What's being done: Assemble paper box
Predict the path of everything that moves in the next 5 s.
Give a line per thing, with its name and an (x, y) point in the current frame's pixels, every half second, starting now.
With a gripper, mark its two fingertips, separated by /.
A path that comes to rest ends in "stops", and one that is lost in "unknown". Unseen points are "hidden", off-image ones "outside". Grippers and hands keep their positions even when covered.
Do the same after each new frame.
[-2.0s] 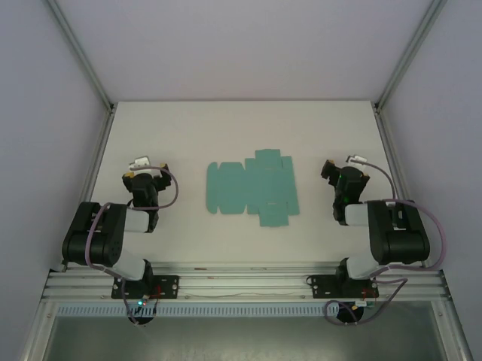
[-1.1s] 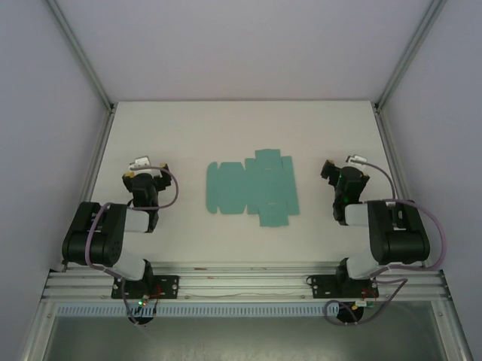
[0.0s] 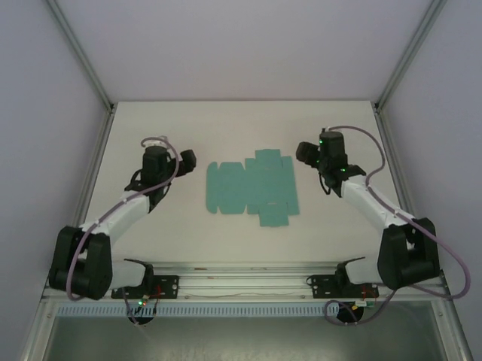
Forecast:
teal paper box blank: (255, 187) (254, 187) (254, 186) (256, 182) (256, 165) (257, 148) (255, 139) (255, 142) (260, 159) (257, 183) (248, 186)
robot's left gripper: (162, 159)/(184, 147) (191, 172)/(211, 163) (204, 175)/(221, 167) (218, 166)/(224, 163) (224, 162)/(224, 161) (218, 129)/(219, 129) (212, 126)/(212, 126) (201, 131)/(209, 127) (170, 158)/(193, 145) (172, 162)/(194, 148) (181, 162)/(202, 150)
robot's right gripper: (298, 150)/(317, 150) (285, 177)/(291, 178) (285, 179)/(288, 180) (287, 178)/(290, 178) (285, 176)/(295, 179) (300, 142)/(318, 139) (297, 150)/(301, 148) (298, 149)/(298, 149) (290, 171)/(290, 170) (279, 165)/(279, 165) (260, 158)/(260, 158)

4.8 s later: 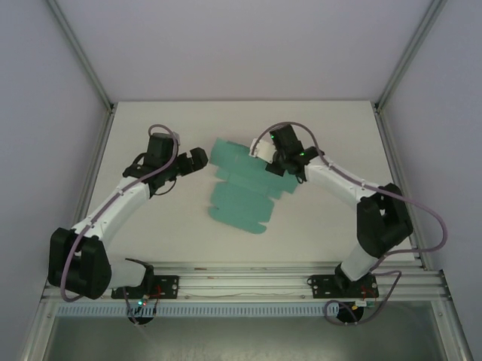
teal paper box blank: (249, 185) (246, 187) (243, 189) (243, 189) (241, 189) (239, 190) (238, 189) (238, 187) (238, 186) stops
robot's left gripper: (177, 163)/(198, 150) (191, 153)/(212, 140) (210, 144)/(228, 132) (224, 150)/(235, 142) (231, 152)/(240, 144) (238, 150)/(239, 149) (233, 154)/(240, 145) (183, 164)/(201, 148) (170, 177)/(191, 165) (185, 175)/(205, 167) (202, 172)/(216, 167)
robot's right gripper: (266, 156)/(266, 156) (255, 158)/(255, 157) stops

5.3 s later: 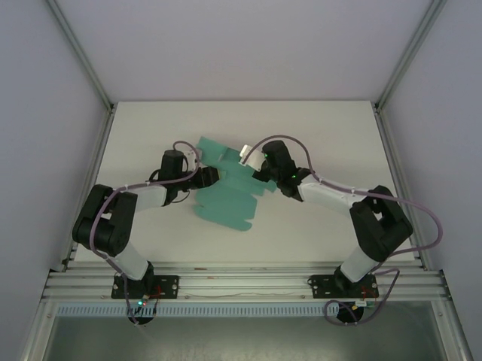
teal paper box blank: (233, 184) (235, 184) (236, 185) (243, 180) (245, 173) (246, 172) (246, 173) (246, 175) stops
robot's left gripper: (210, 171)/(218, 168) (215, 169)/(216, 169) (205, 172)/(217, 167) (183, 165)/(203, 156) (173, 157)/(193, 146) (182, 139)/(205, 139) (203, 138)/(216, 145) (210, 146)/(210, 146) (213, 150)/(213, 150) (218, 155)/(218, 155) (211, 158)/(221, 154)
robot's right gripper: (250, 158)/(250, 158) (251, 157)/(251, 157) (252, 158)/(252, 157) (255, 151)/(255, 151) (249, 143)/(249, 143) (250, 147)/(249, 147) (250, 148)/(250, 148) (251, 150)/(251, 150) (251, 150)/(251, 149) (250, 151)/(249, 151) (249, 153)/(249, 153)

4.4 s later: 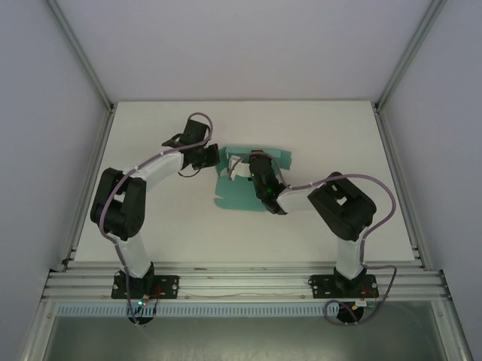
robot's left gripper: (214, 154)/(215, 154) (217, 157)/(221, 156) (181, 152)/(202, 140) (178, 165)/(195, 158) (204, 165)/(220, 165) (215, 162)/(227, 163) (221, 160)/(232, 162) (225, 159)/(236, 162) (231, 158)/(234, 158) stops

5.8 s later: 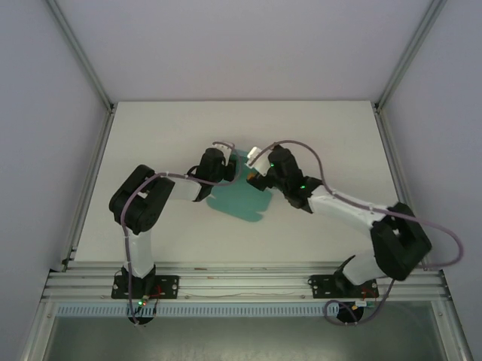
teal paper box blank: (247, 185) (250, 192) (253, 195) (252, 192) (247, 195) (248, 193) (243, 185) (243, 181) (242, 182) stops
robot's left gripper: (230, 156)/(231, 156) (237, 160)/(238, 160) (241, 163)/(242, 163) (236, 162)/(240, 162) (230, 160)/(237, 161) (235, 159)/(237, 159) (224, 155)/(225, 155) (230, 154)/(231, 153) (229, 161)/(230, 161) (227, 162)/(232, 162) (228, 166)/(229, 166)
robot's right gripper: (250, 175)/(262, 149) (259, 143)/(280, 127) (248, 159)/(265, 147) (245, 162)/(262, 151) (242, 165)/(260, 153) (243, 163)/(262, 153) (268, 160)/(288, 151) (267, 170)/(276, 163) (264, 171)/(264, 171) stops

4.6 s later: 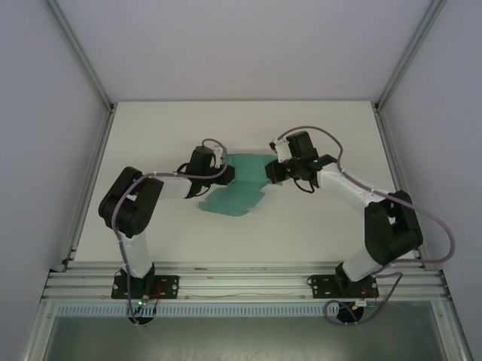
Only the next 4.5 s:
robot's left gripper: (228, 166)/(233, 166) (227, 163)/(228, 163) (227, 157)/(228, 156) (215, 160)/(226, 159) (219, 161)/(230, 160) (229, 159)/(236, 158) (231, 157)/(232, 156) (228, 153)/(229, 153) (223, 158)/(231, 156) (221, 161)/(232, 160)

